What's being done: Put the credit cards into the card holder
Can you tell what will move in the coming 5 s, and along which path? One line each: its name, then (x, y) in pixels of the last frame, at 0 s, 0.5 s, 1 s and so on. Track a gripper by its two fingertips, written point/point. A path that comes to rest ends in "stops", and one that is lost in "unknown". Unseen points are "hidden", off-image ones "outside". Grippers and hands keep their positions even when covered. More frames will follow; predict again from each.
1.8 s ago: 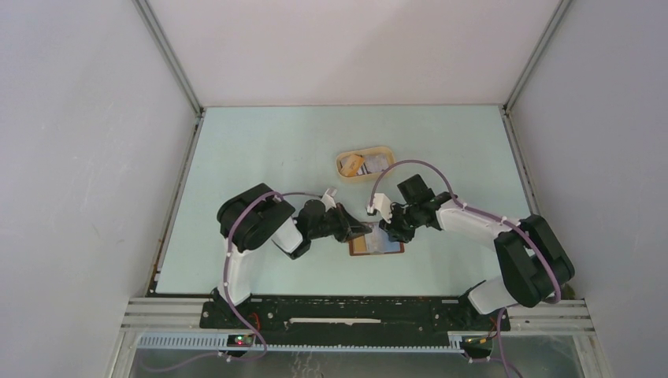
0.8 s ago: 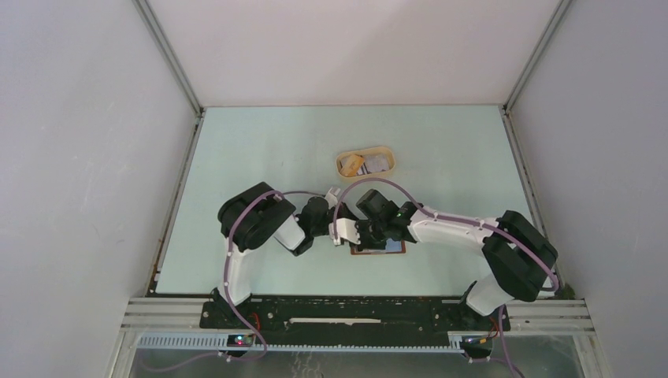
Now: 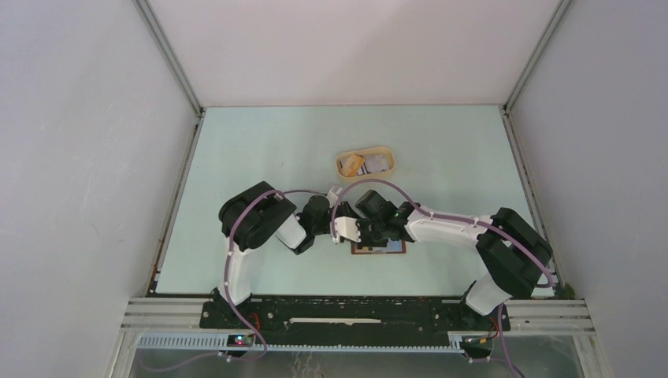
robot's right gripper: (367, 241)/(367, 241) (373, 239)/(373, 239) (371, 237)/(371, 237) (387, 216)/(387, 216) (395, 230)/(395, 230) (395, 231)/(395, 231) (395, 231)/(395, 231) (387, 231)/(387, 231) (366, 242)/(366, 242) (371, 237)/(371, 237) (378, 234)/(378, 234)

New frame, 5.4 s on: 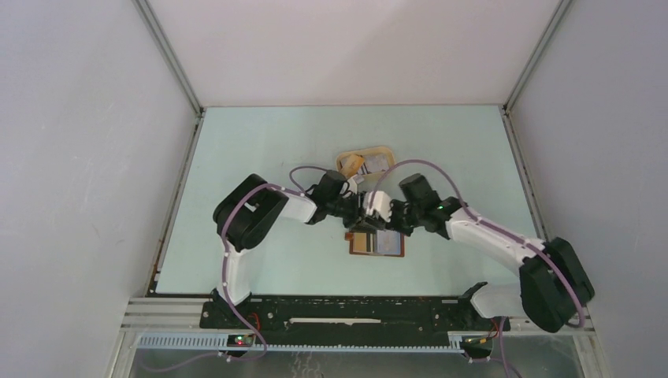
robot's left gripper: (376, 231)/(382, 227) (371, 207)/(380, 206) (338, 188)/(361, 193) (348, 218)/(362, 218) (369, 233)/(373, 233) (372, 240)/(373, 240) stops
robot's right gripper: (387, 228)/(387, 227) (400, 228)/(406, 212) (394, 231)/(400, 230) (391, 229)/(399, 231) (392, 231)/(400, 234) (391, 229)/(399, 234) (391, 229)/(399, 234) (391, 229)/(396, 234) (390, 228)/(393, 232) (388, 231)/(388, 231) (387, 231)/(387, 231)

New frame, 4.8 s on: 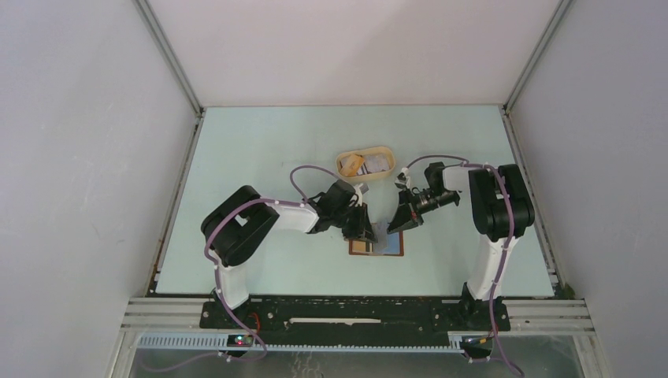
brown card holder with clear sleeves: (376, 239) (376, 239) (369, 237) (366, 237) (363, 238) stops
robot's left gripper: (374, 240)/(376, 239) (373, 240)/(377, 239) (366, 237)/(376, 234) (363, 235)/(375, 231) (360, 235)/(373, 228) (355, 231)/(364, 228) (355, 234)/(361, 232) stops
robot's right gripper: (387, 231)/(387, 231) (384, 231)/(384, 231) (382, 230)/(382, 230) (377, 232)/(377, 232) (375, 231)/(375, 231) (381, 228)/(385, 229) (379, 232)/(384, 234) (378, 231)/(382, 233) (377, 233)/(381, 236) stops

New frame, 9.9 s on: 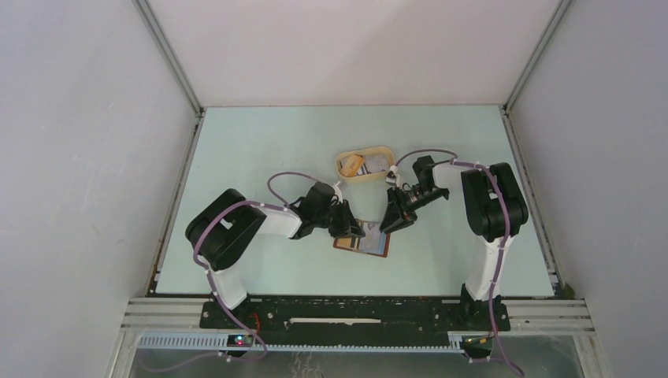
robot's left gripper: (363, 234)/(364, 234) (364, 234)/(364, 234) (364, 234)/(364, 234) (364, 234)/(365, 234) (365, 234)/(365, 234) (364, 234)/(368, 233) (360, 232)/(367, 229) (351, 228)/(359, 225) (350, 227)/(358, 224) stops
robot's right gripper: (380, 230)/(385, 232) (381, 230)/(385, 232) (381, 230)/(385, 232) (381, 230)/(386, 232) (379, 230)/(384, 233) (376, 228)/(379, 232) (373, 226)/(375, 229) (366, 226)/(368, 229) (362, 227)/(364, 230) (358, 227)/(360, 230) (356, 227)/(359, 231)

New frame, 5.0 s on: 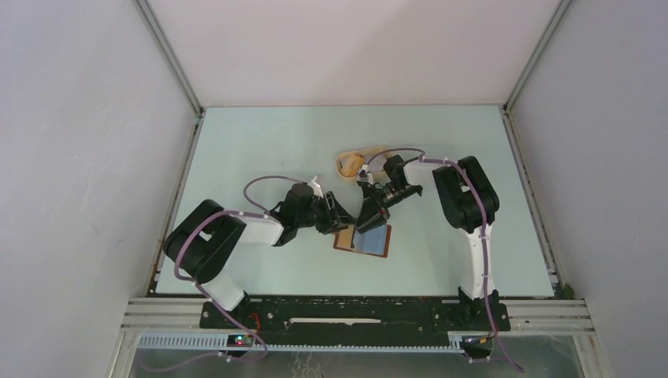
robot's left gripper: (348, 225)/(355, 220) (336, 221)/(344, 217) (312, 187)/(325, 187) (278, 160)/(306, 159) (302, 174)/(324, 170) (323, 173)/(341, 165) (331, 173)/(345, 166) (334, 178)/(344, 173) stops
robot's right gripper: (356, 227)/(358, 231) (356, 227)/(359, 231) (374, 187)/(378, 182) (367, 141)/(379, 131) (362, 148)/(374, 150) (363, 154)/(374, 158) (359, 157)/(371, 161) (355, 160)/(365, 166) (351, 160)/(358, 168) (345, 158)/(352, 167) (341, 162)/(348, 170)

